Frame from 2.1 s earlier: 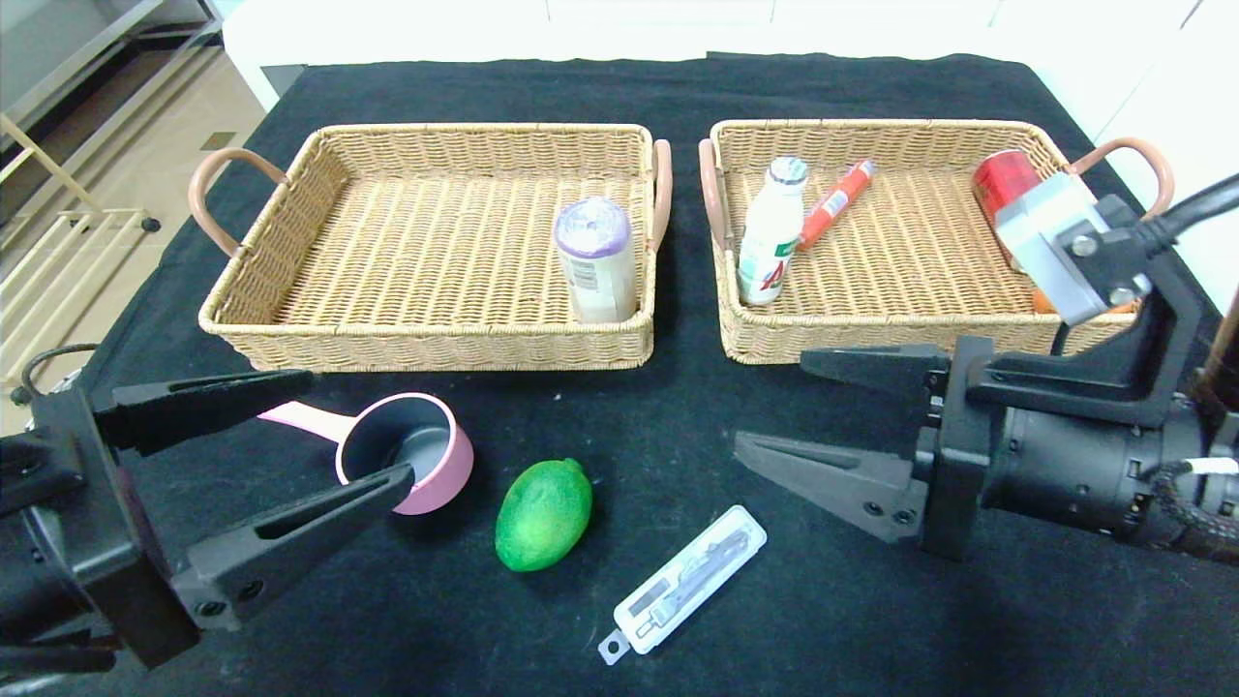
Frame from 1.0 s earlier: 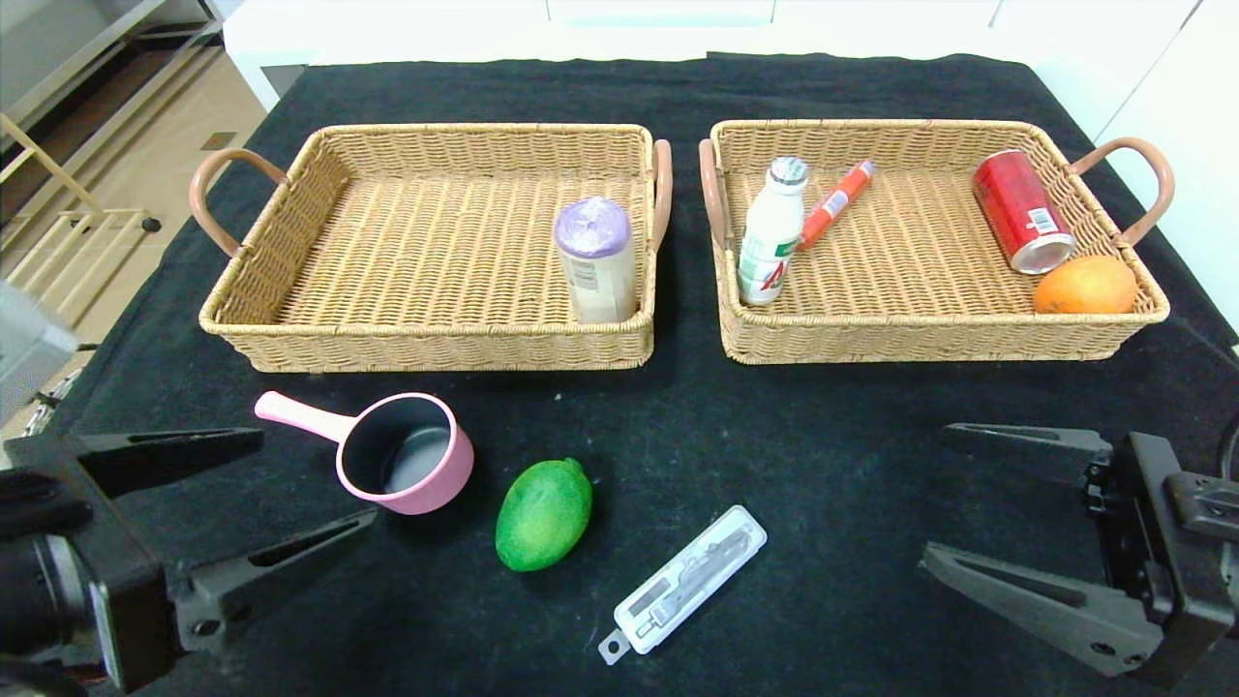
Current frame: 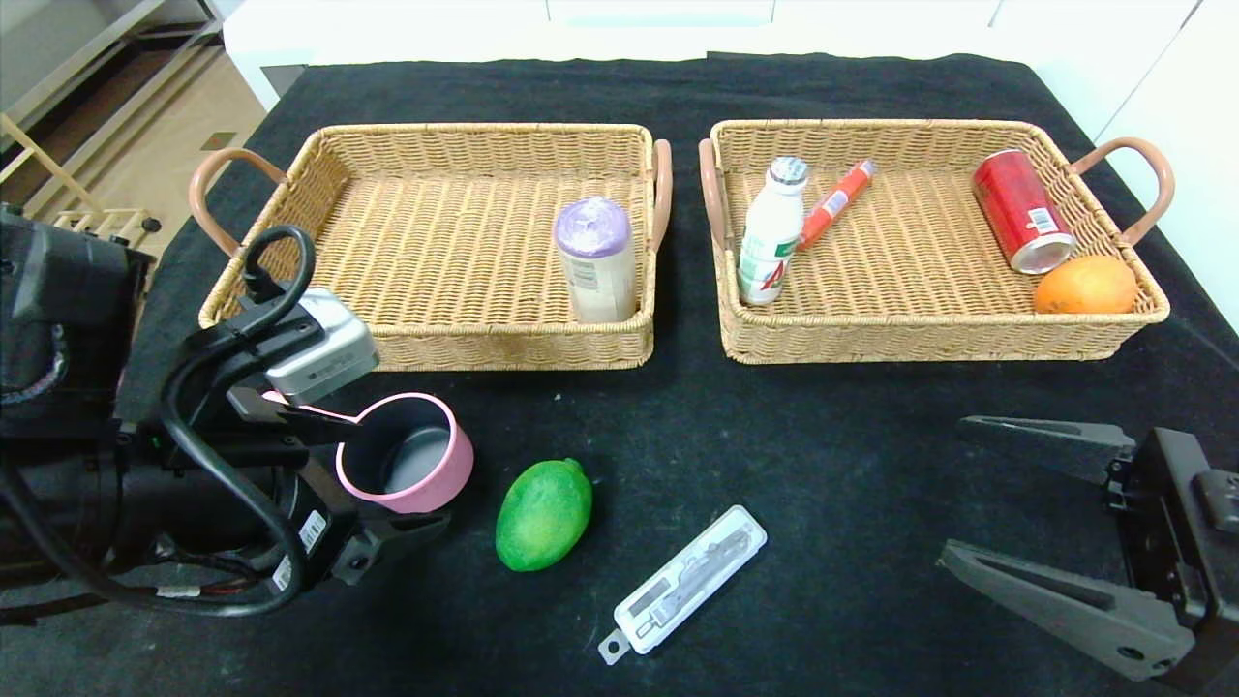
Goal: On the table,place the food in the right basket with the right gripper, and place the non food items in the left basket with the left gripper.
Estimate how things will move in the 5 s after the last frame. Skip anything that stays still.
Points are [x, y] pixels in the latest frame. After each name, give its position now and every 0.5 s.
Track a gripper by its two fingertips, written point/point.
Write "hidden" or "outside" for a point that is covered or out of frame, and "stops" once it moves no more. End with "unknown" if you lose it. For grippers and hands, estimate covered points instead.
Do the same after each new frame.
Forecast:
small pink saucepan: [389, 447] [389, 447] [389, 447] [389, 447] [375, 442] [368, 441] [356, 433] [340, 405] [324, 318] [309, 230] [366, 205]
robot's left gripper: [359, 433]/[443, 519] [376, 439]/[455, 521] [387, 436]/[466, 511] [402, 445]/[475, 512] [428, 476]/[445, 492] [434, 484]/[441, 491] [433, 486]/[440, 492] [397, 453]/[406, 458] [346, 368]/[356, 373] [380, 256]/[391, 261] [436, 228]/[445, 232]
robot's right gripper: [961, 566]/[965, 439] [961, 567]/[964, 439] [958, 571]/[962, 443] [955, 570]/[960, 443] [949, 572]/[955, 447] [943, 572]/[950, 449] [939, 577]/[947, 454] [937, 590]/[944, 462] [935, 595]/[942, 467] [936, 594]/[943, 465] [949, 587]/[954, 456]

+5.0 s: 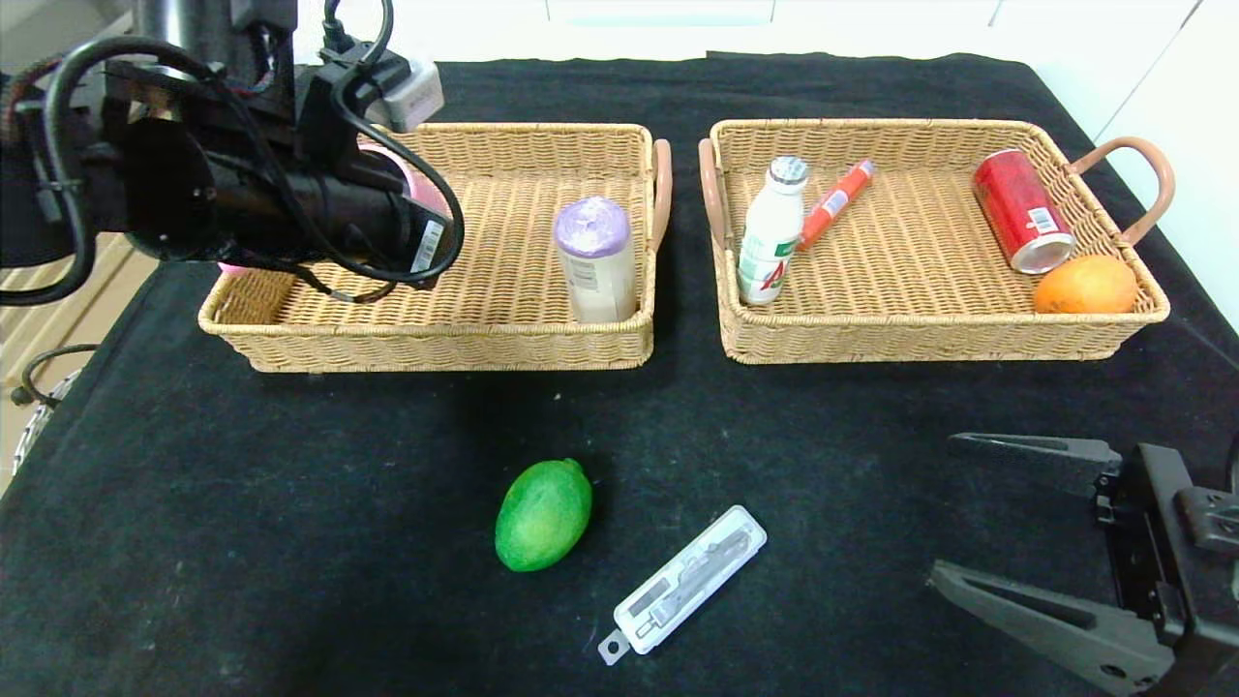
small pink saucepan: [366, 205] [411, 218] [447, 259] [457, 252] stops
robot's left gripper: [436, 228]/[445, 232] [475, 228]/[483, 233] [473, 229]/[505, 246] [453, 216]/[519, 252] [433, 189]/[524, 232] [413, 274]/[526, 301] [456, 343]/[576, 370] [484, 424]/[601, 459] [500, 469]/[611, 510] [508, 487]/[616, 530] [528, 505]/[595, 533]

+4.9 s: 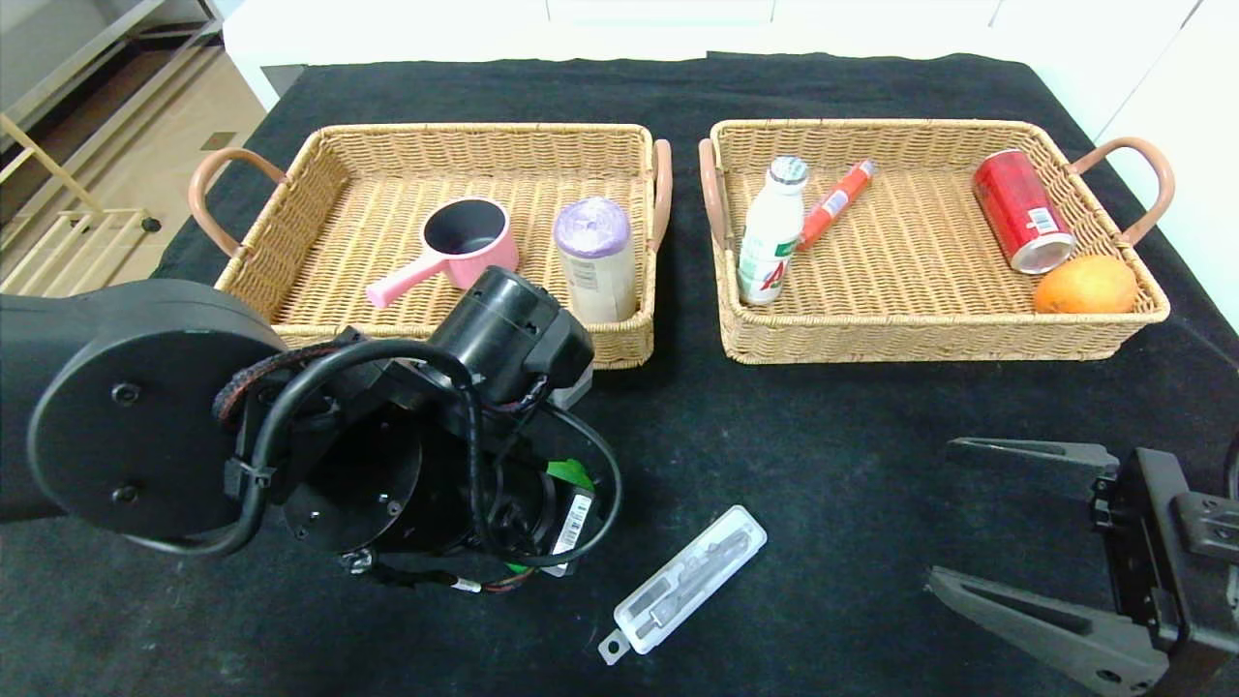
green lime: [544, 515] [544, 515] [551, 505] [588, 475] [667, 436] [744, 408] [804, 407] [830, 421] [833, 438] stops
robot's left gripper: [524, 500]/[600, 531] [529, 509]/[593, 535] [531, 506]/[596, 533] [564, 453]/[631, 475] [647, 406]/[717, 428] [731, 397]/[804, 424] [788, 389]/[861, 416] [817, 414]/[887, 444] [815, 428]/[882, 457] stops
robot's right gripper: [947, 592]/[954, 460] [944, 592]/[951, 462] [941, 593]/[949, 463] [953, 582]/[959, 453] [988, 542]/[992, 426] [1059, 491]/[1057, 382] [1139, 449]/[1131, 346] [1170, 430]/[1157, 331] [1142, 431]/[1138, 337] [1121, 430]/[1121, 340] [1111, 429]/[1115, 342]

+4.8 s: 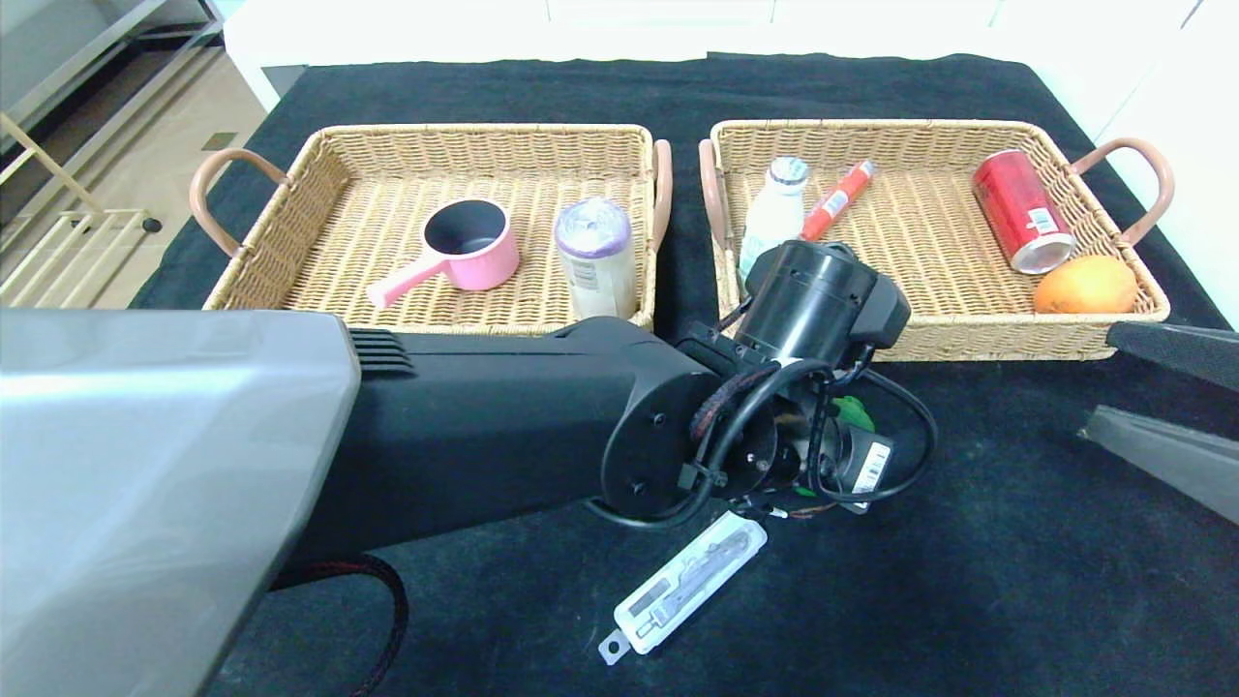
robot's left gripper: [812, 436]/[878, 466] [808, 436]/[872, 466] [794, 431]/[885, 474] [776, 414]/[885, 465] [712, 433]/[817, 504] [651, 456]/[748, 538] [638, 481]/[732, 569] [647, 493]/[742, 588] [650, 496]/[746, 593] [657, 511]/[747, 613] [662, 525]/[747, 625]
robot's right gripper: [1115, 429]/[1117, 341] [1106, 429]/[1111, 344] [1101, 431]/[1107, 346] [1130, 434]/[1129, 342] [1148, 437]/[1141, 340] [1141, 447]/[1135, 347] [1134, 453]/[1130, 352] [1134, 454]/[1129, 352] [1147, 454]/[1139, 349] stops

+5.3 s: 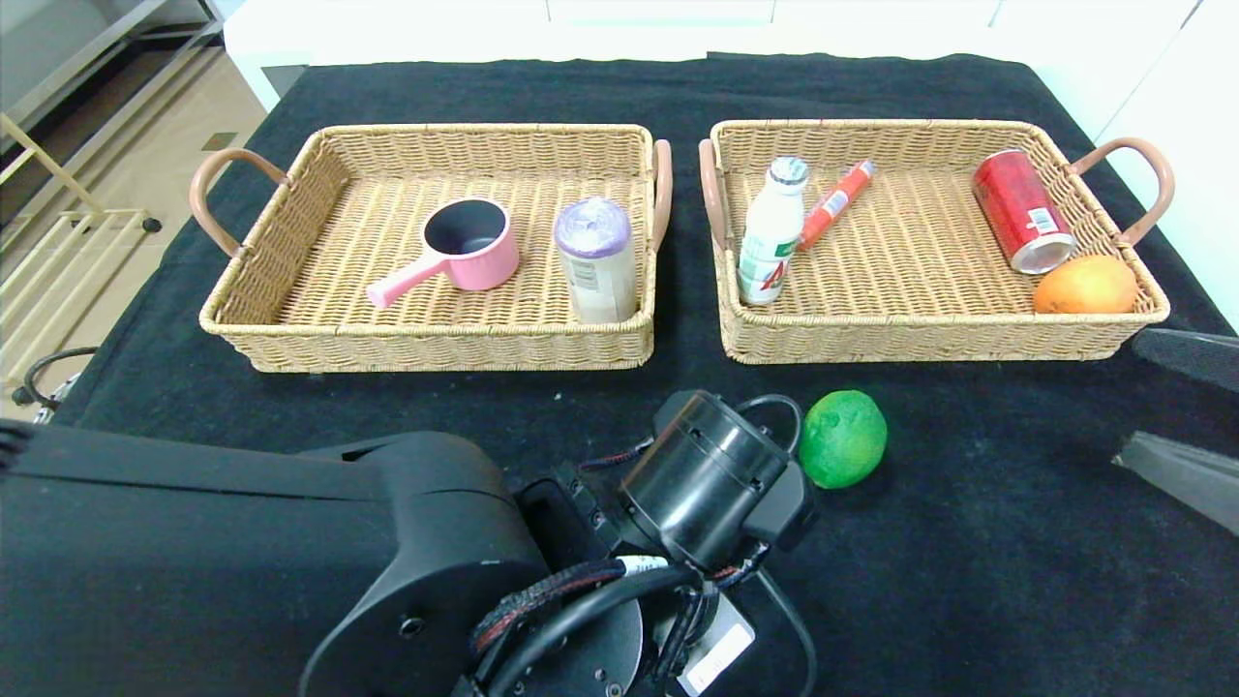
clear plastic tool case: hidden hidden hidden hidden [642, 506] [585, 421] [525, 315] [496, 252] [505, 215] [524, 212] [538, 261]
robot's left gripper: [677, 543]/[730, 607] [689, 559]/[718, 593] [689, 560]/[718, 593] [683, 545]/[715, 576] [645, 481]/[681, 507] [585, 397]/[623, 414] [509, 296]/[548, 306] [471, 225]/[509, 232] [501, 181]/[538, 187] [502, 185]/[555, 196] [482, 184]/[565, 200]
robot's right gripper: [1154, 457]/[1145, 350] [1145, 464]/[1136, 356] [1143, 467]/[1135, 358] [1148, 467]/[1138, 356] [1144, 470]/[1134, 360] [1117, 485]/[1117, 371] stops

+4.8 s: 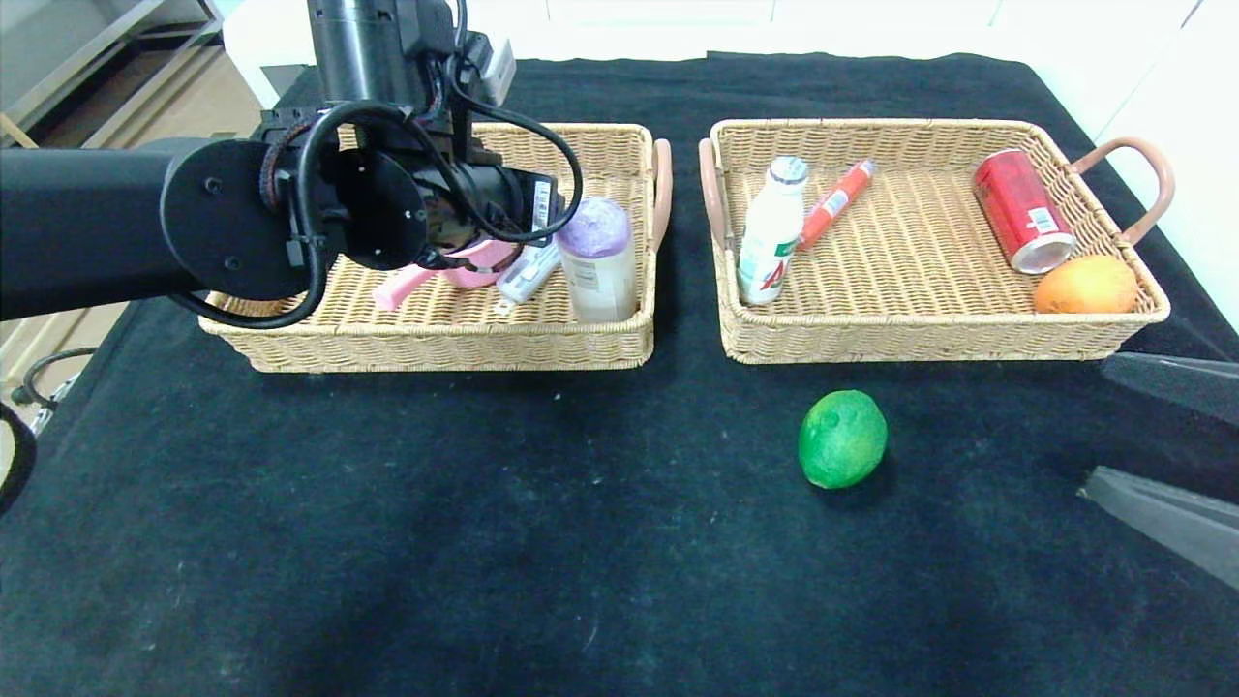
robot's left gripper: [491, 185]/[565, 200] [465, 191]/[559, 209] [424, 249]/[530, 272] [424, 361]/[521, 409] [420, 407]/[510, 481] [434, 429]/[521, 505] [447, 417]/[535, 492] stops
robot's right gripper: [1114, 492]/[1111, 375] [1107, 493]/[1106, 378] [1093, 488]/[1097, 378] [1064, 496]/[1072, 389] [988, 510]/[1022, 413] [925, 479]/[1010, 431] [859, 425]/[978, 416] [810, 417]/[928, 420] [788, 434]/[902, 439] [780, 446]/[892, 452] [793, 449]/[877, 454]

